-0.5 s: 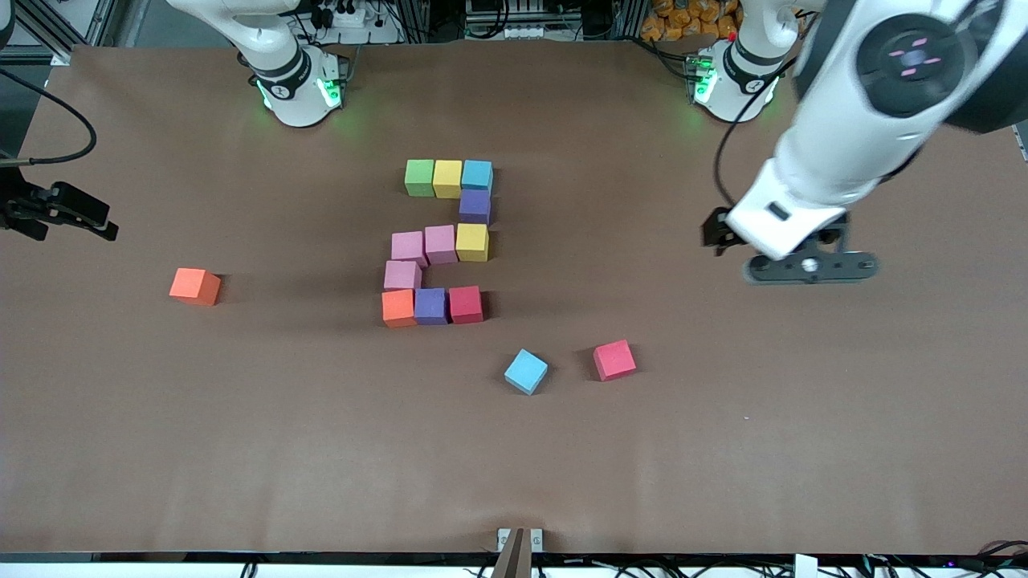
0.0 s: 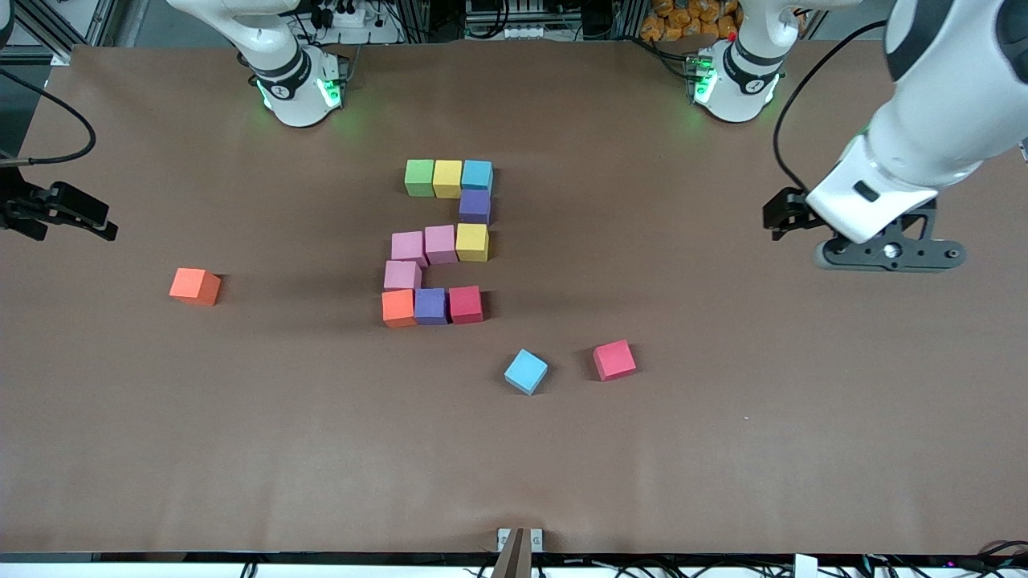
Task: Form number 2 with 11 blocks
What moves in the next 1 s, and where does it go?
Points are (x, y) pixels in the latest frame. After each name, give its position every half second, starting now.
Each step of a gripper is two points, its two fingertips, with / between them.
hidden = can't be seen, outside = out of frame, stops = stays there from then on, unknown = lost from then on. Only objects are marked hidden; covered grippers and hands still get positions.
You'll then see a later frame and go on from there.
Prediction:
robot's left gripper: (777, 235)/(848, 237) (807, 218)/(879, 222) (819, 214)/(890, 216)

